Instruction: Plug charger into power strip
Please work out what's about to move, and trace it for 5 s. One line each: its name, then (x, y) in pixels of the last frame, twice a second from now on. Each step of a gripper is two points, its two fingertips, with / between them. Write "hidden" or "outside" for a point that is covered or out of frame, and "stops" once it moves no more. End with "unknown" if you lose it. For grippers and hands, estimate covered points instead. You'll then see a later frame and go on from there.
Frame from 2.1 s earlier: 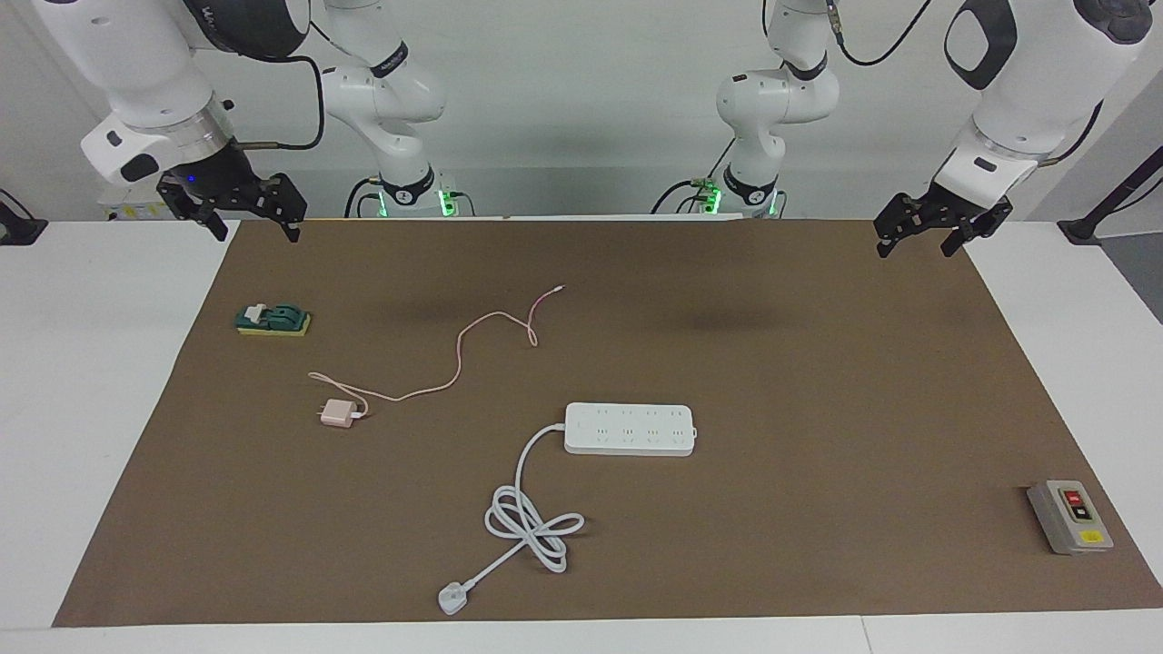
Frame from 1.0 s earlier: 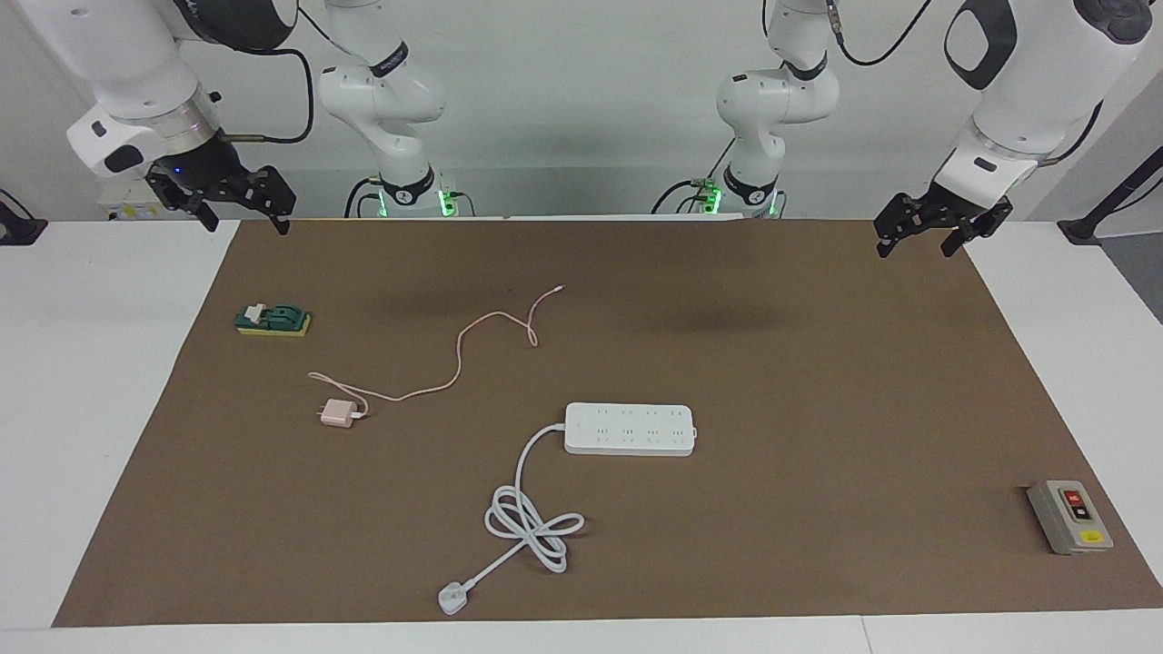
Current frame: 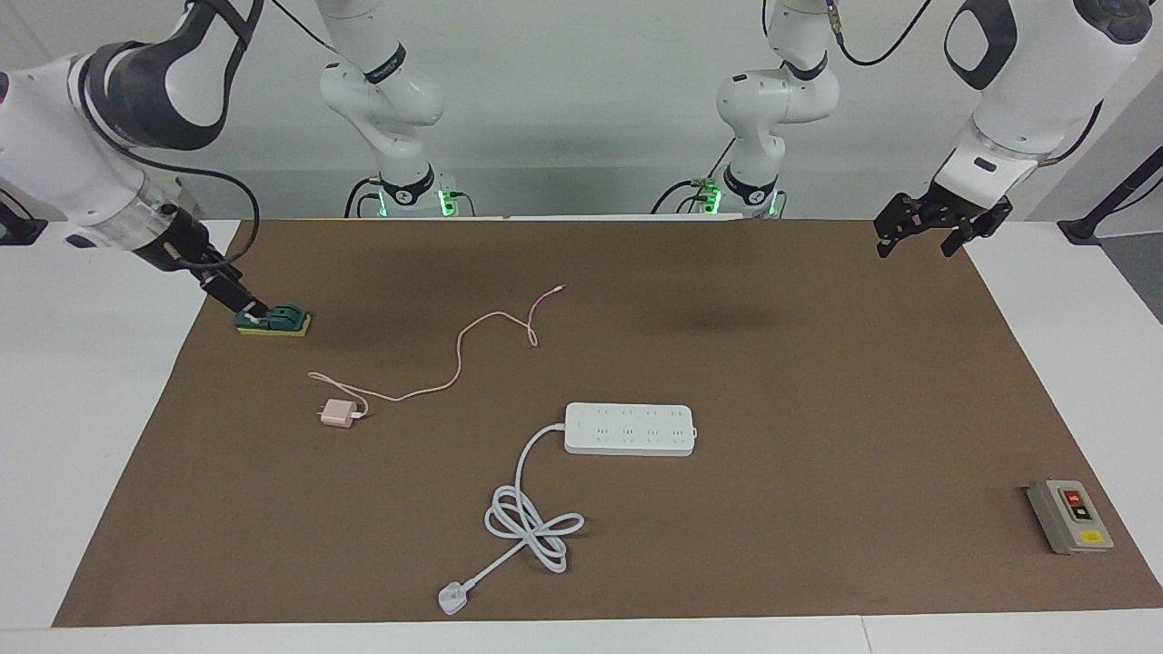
pink charger with cable: (338, 412) (338, 412) (338, 412) (338, 412) (338, 412) (338, 412) (340, 411) (342, 405) (342, 403) (342, 395) (374, 367)
robot's left gripper: (885, 251)/(945, 250) (885, 251)/(945, 250) (896, 241)/(957, 239) (889, 234)/(948, 239) (853, 252)/(915, 261) (841, 267)/(902, 278) (811, 265)/(865, 284) (761, 257)/(798, 285) (722, 233)/(737, 267) (678, 201)/(681, 243) (645, 244)/(640, 284)
robot's right gripper: (237, 279)/(261, 310) (272, 332)/(273, 373) (301, 362)/(293, 408) (320, 378)/(310, 424) (332, 382)/(322, 426) (337, 385)/(326, 429) (340, 387)/(330, 429) (343, 394)/(337, 421) (343, 396)/(338, 418) (341, 391)/(337, 414) (378, 349)/(376, 374)

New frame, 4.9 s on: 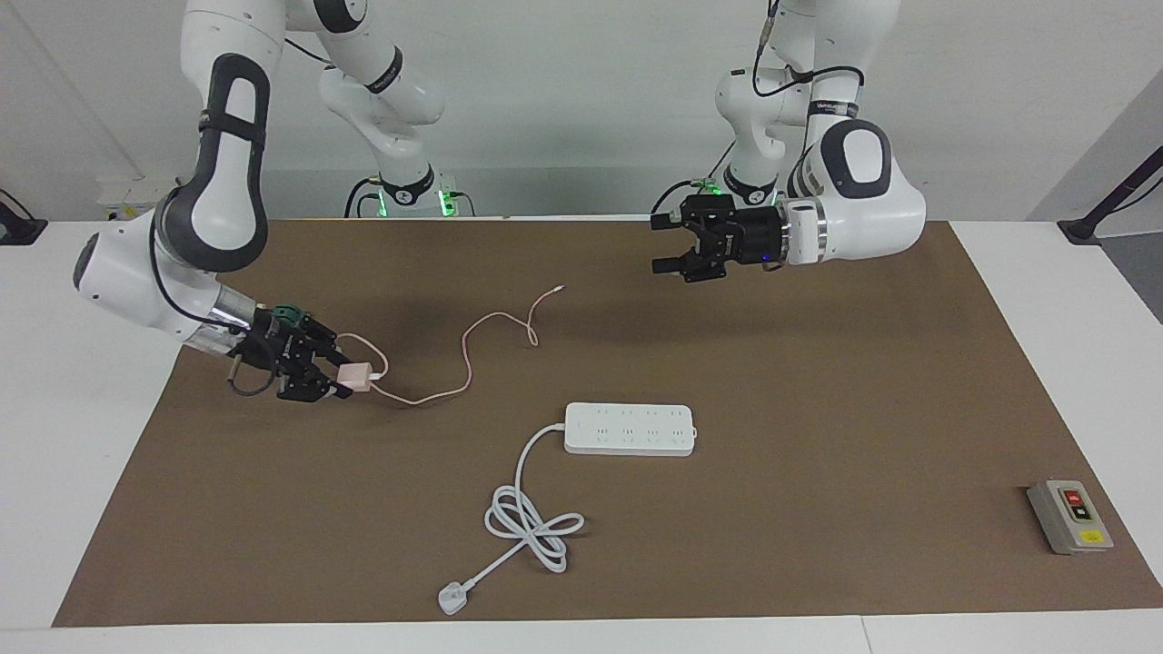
pink charger with cable: (354, 376) (427, 341) (503, 322) (563, 307) stops
robot's left gripper: (653, 238)/(652, 278) (618, 268)/(610, 306) (601, 268)/(595, 307) (583, 279)/(582, 318) (592, 292)/(590, 329) (589, 291)/(588, 328) (575, 284)/(575, 321) (571, 282)/(571, 319) (564, 286)/(564, 314) (561, 298)/(562, 311) (560, 297)/(561, 310)
robot's right gripper: (364, 359)/(361, 383) (428, 331)/(427, 357) (506, 312)/(510, 337) (554, 300)/(559, 323) (555, 298)/(559, 322) (558, 299)/(562, 323) (559, 298)/(562, 323) (559, 298)/(562, 323) (559, 298)/(562, 323) (559, 298)/(562, 322) (557, 286)/(560, 329)

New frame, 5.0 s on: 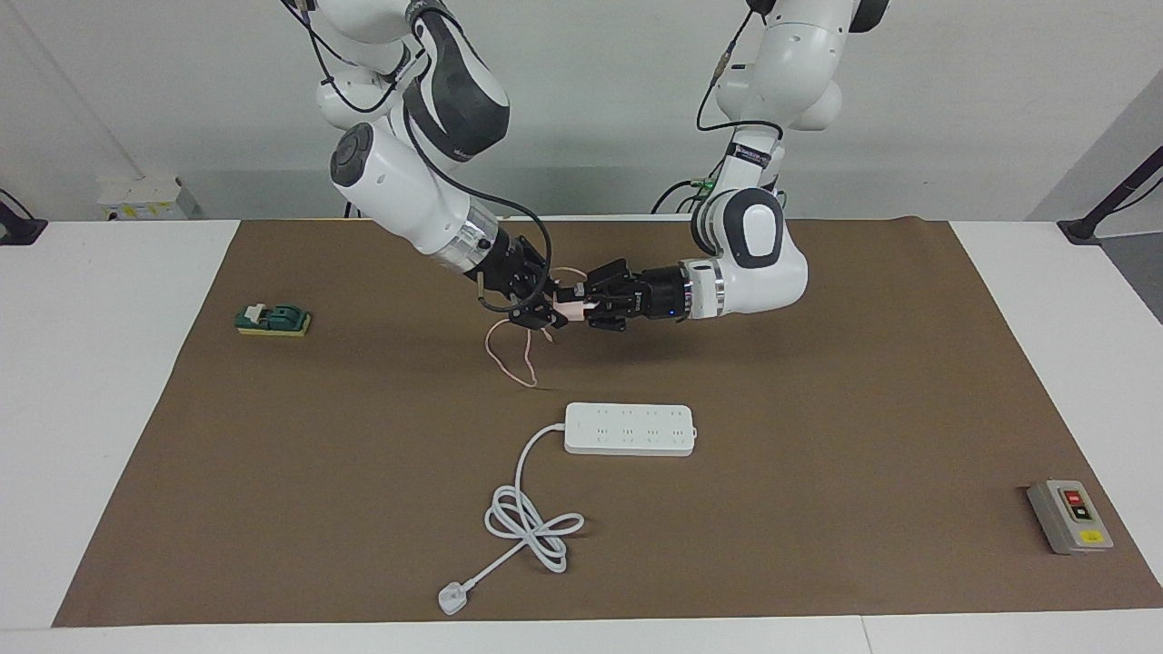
pink charger with cable: (571, 307) (594, 325) (625, 342) (745, 344) (862, 330) (924, 335) (927, 342) (885, 353) (773, 373) (719, 416) (700, 421)
robot's left gripper: (560, 297)/(561, 310) (578, 317)/(580, 331) (642, 344)/(648, 355) (737, 347)/(747, 355) (869, 320)/(885, 325) (905, 331)/(922, 333) (929, 345)/(945, 343) (870, 358)/(879, 349) (768, 379)/(766, 364) (722, 437)/(719, 420) (692, 426)/(690, 410)
robot's right gripper: (557, 286)/(560, 329) (550, 285)/(552, 333) (502, 290)/(495, 339) (432, 265)/(423, 307) (366, 267)/(384, 296) (301, 272)/(351, 281) (254, 242)/(318, 239) (232, 229)/(299, 229) (227, 218)/(295, 219) stops

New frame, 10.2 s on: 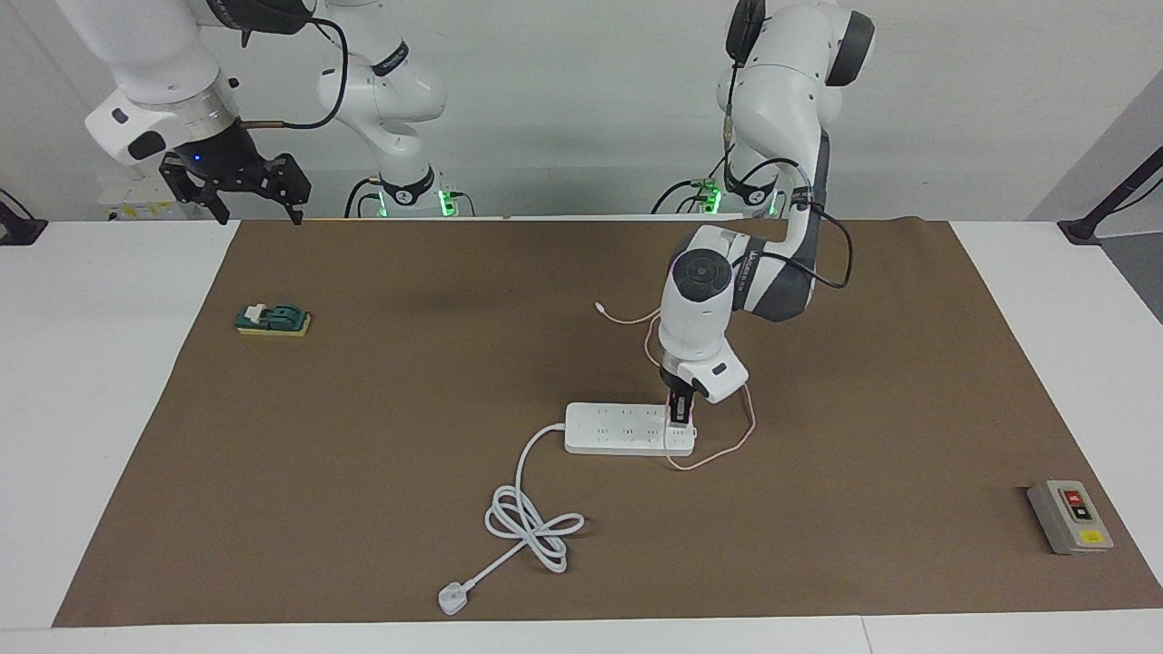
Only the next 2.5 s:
robot's left gripper: (676, 422)/(677, 401) (726, 405)/(733, 360) (815, 337)/(850, 305) (899, 245)/(954, 230) (885, 243)/(943, 235) (855, 248)/(914, 249)

